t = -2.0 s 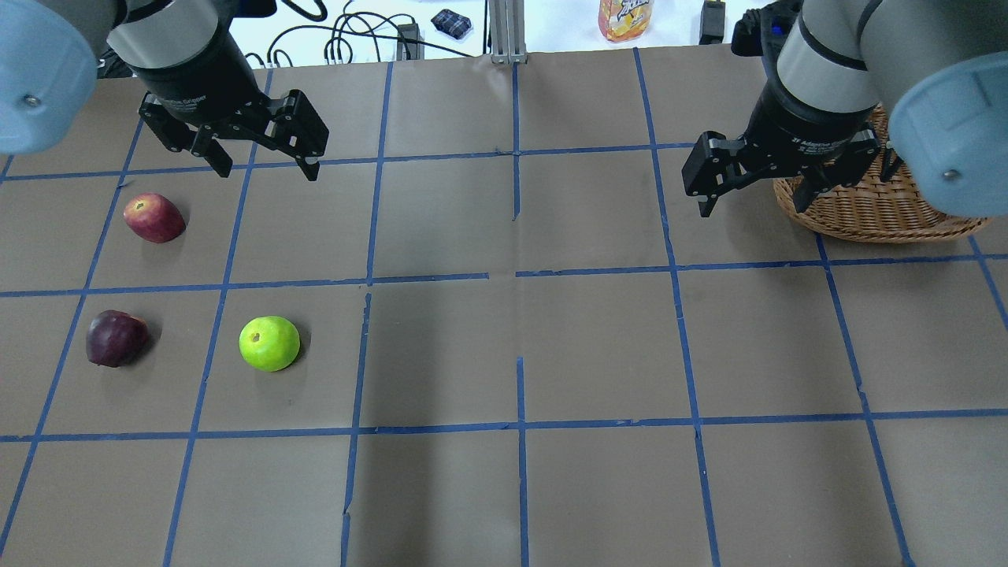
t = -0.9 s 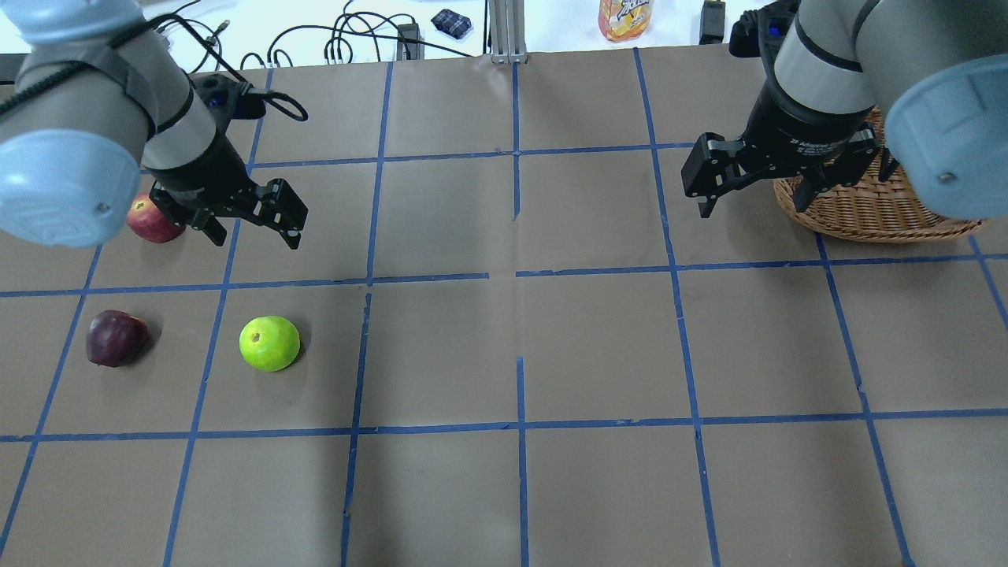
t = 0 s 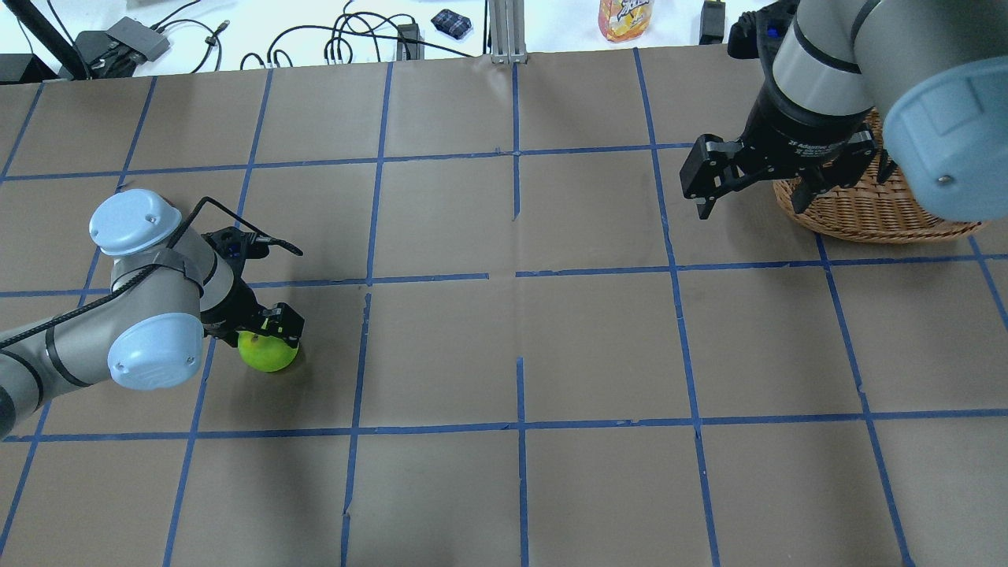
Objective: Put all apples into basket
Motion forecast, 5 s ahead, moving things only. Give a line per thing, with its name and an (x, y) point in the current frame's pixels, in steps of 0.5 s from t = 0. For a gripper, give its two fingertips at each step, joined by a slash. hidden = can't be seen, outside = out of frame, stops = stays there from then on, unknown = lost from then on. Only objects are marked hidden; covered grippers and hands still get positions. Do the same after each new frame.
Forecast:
green apple: (269, 343) (276, 328) (297, 308) (437, 258) (461, 260) (486, 262) (502, 263) stops
robot's left gripper: (241, 341)/(295, 341) (248, 335)/(296, 333) (323, 283)/(372, 272) (448, 262)/(494, 244) (478, 271)/(524, 252) (460, 244)/(512, 223) (352, 222)/(411, 211) (187, 216)/(249, 220) (108, 191)/(166, 198) (120, 174)/(171, 181) (129, 197)/(175, 204)
robot's right gripper: (703, 212)/(790, 207) (704, 213)/(791, 207) (704, 213)/(791, 207) (704, 215)/(790, 210) (699, 215)/(783, 211) (679, 218)/(756, 216) (635, 208)/(705, 210) (542, 207)/(603, 217) (489, 219)/(545, 231) (483, 234)/(537, 245) (478, 243)/(531, 254)

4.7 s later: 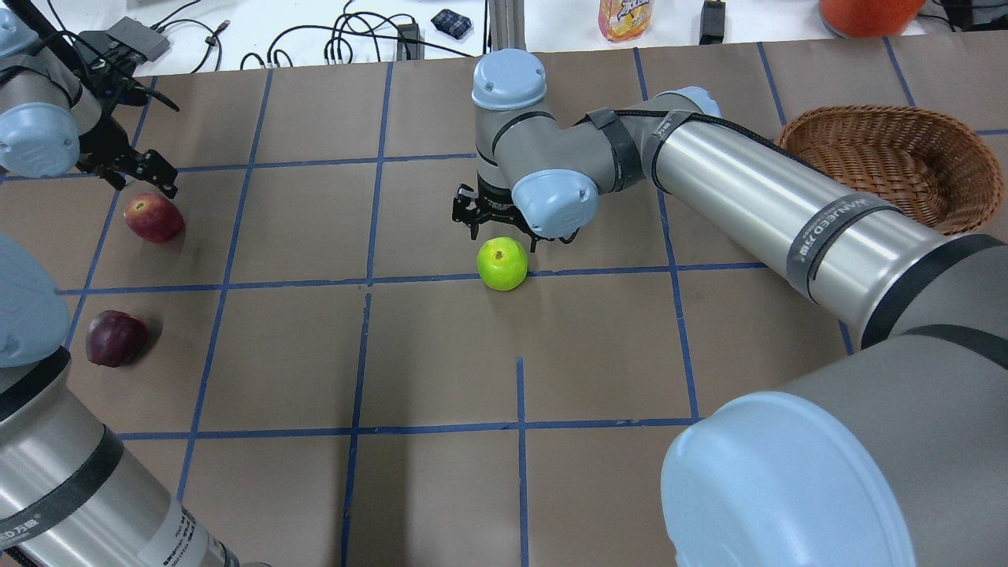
green apple: (502, 263) (502, 263) (505, 257) (541, 235) (675, 180) (849, 159) (924, 164) (939, 172) (932, 176) stops
red apple: (154, 217) (154, 217) (152, 216) (173, 211) (269, 196) (416, 208) (493, 247) (512, 265) stops
robot's left gripper: (123, 185)/(172, 192) (137, 207)/(182, 213) (141, 214)/(179, 220) (148, 211)/(187, 215) (245, 196)/(290, 192) (401, 205)/(447, 197) (474, 256)/(519, 248) (491, 266)/(536, 254) (451, 240)/(507, 225) (298, 229)/(360, 224) (142, 265)/(199, 274)
robot's right gripper: (478, 236)/(531, 248) (479, 249)/(531, 260) (480, 254)/(526, 264) (499, 231)/(547, 240) (646, 171)/(701, 176) (825, 156)/(883, 151) (905, 167)/(957, 156) (908, 175)/(959, 162) (904, 177)/(960, 163) (912, 170)/(973, 154) (808, 148)/(872, 141)

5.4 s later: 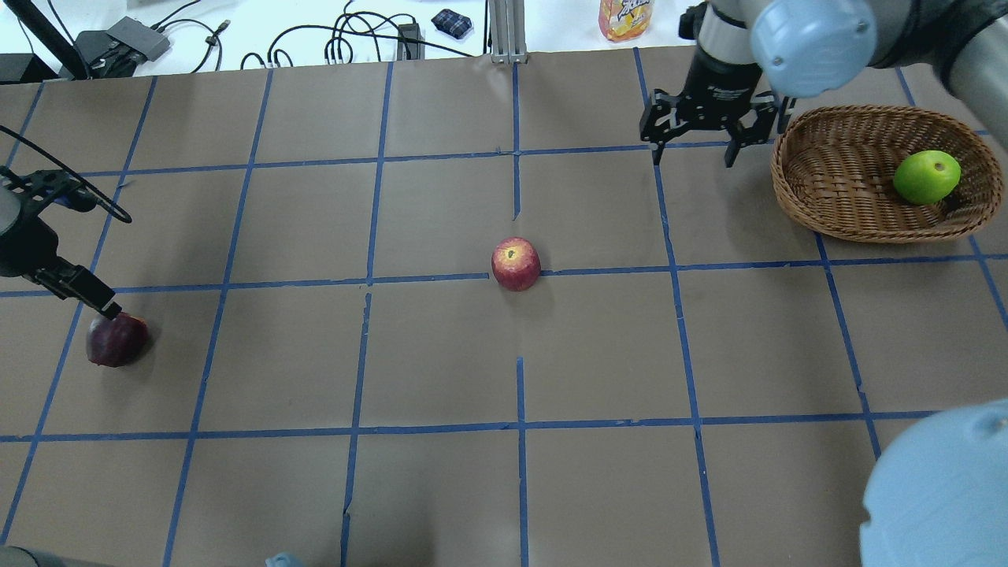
red apple: (515, 263) (515, 263) (515, 263) (515, 263) (515, 263) (519, 246) (639, 184) (782, 160) (864, 160) (872, 169) (873, 178)
dark purple apple: (118, 339) (118, 339) (118, 338) (120, 331) (164, 298) (287, 270) (401, 251) (470, 252) (502, 262) stops
robot's left gripper: (72, 293)/(117, 311) (90, 308)/(130, 333) (110, 321)/(147, 345) (117, 319)/(153, 333) (174, 278)/(216, 284) (277, 264)/(322, 260) (379, 247)/(424, 239) (463, 248)/(507, 242) (487, 262)/(531, 257) (484, 251)/(538, 243) (432, 229)/(494, 220)
robot's right gripper: (661, 161)/(727, 163) (541, 204)/(601, 212) (499, 244)/(555, 253) (492, 258)/(547, 266) (489, 263)/(542, 271) (495, 251)/(540, 258) (598, 183)/(649, 194) (783, 159)/(840, 162) (851, 167)/(906, 165) (854, 176)/(905, 172) (854, 184)/(908, 181)

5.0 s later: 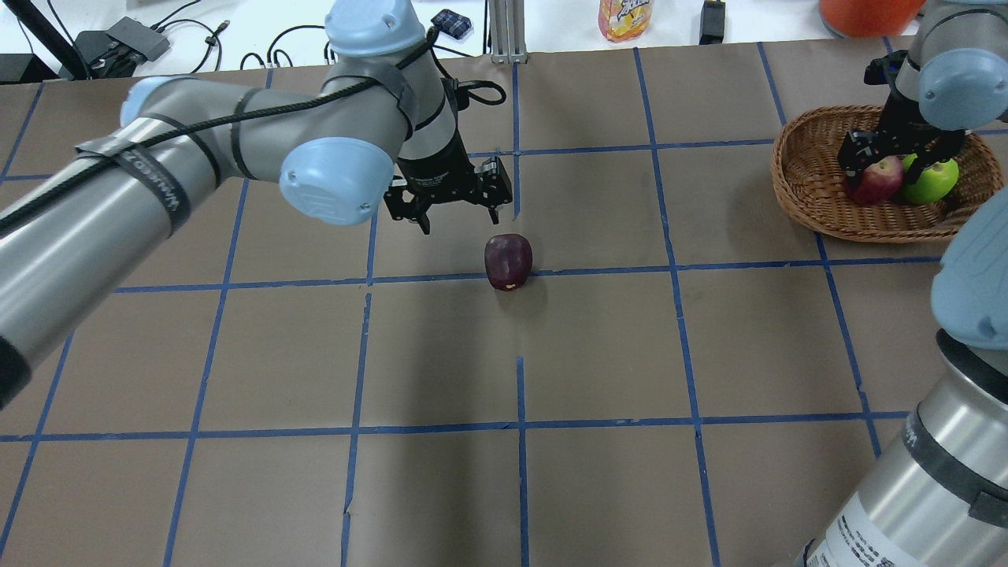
dark purple apple: (507, 263) (507, 263) (507, 263) (507, 263) (507, 263) (507, 263) (507, 263) (507, 263) (510, 256) (644, 178) (812, 156)
robot's left gripper: (431, 229)/(493, 220) (317, 235)/(391, 231) (255, 220)/(334, 216) (250, 209)/(329, 205) stops
robot's right gripper: (854, 184)/(909, 181) (856, 171)/(921, 167) (730, 144)/(796, 149) (564, 186)/(626, 191) (498, 220)/(555, 224) (485, 244)/(541, 248) (480, 254)/(535, 259) (483, 265)/(531, 269) (499, 234)/(546, 238) (654, 172)/(707, 175) (784, 162)/(836, 159)

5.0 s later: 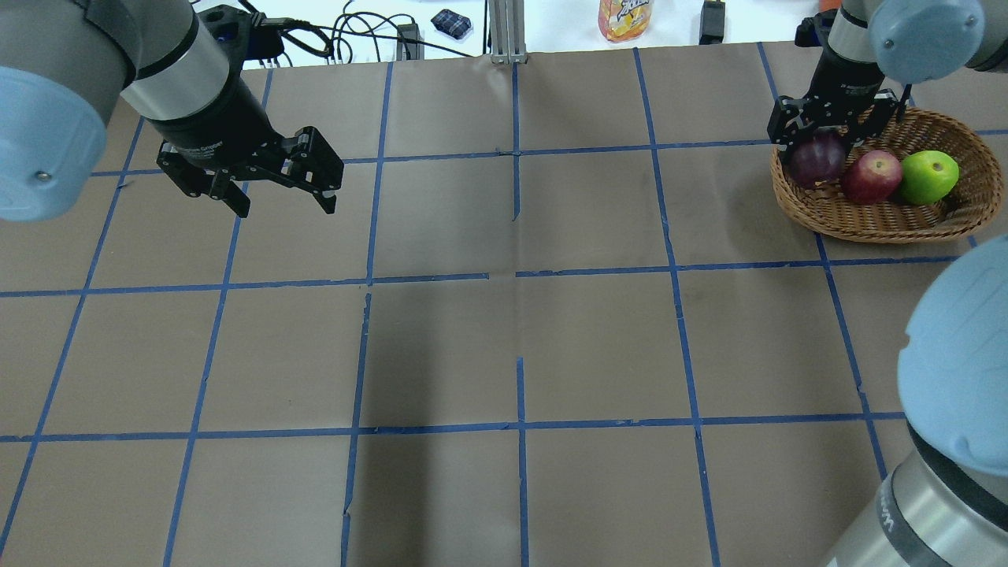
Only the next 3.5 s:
dark purple apple: (816, 156) (841, 168) (845, 174) (836, 178) (827, 182) stops
robot's right gripper: (785, 162)/(837, 159) (818, 168)/(868, 162) (816, 176)/(864, 171) (811, 185)/(859, 181) (811, 178)/(869, 172) (785, 155)/(849, 150) (713, 153)/(787, 150) (714, 198)/(797, 197)

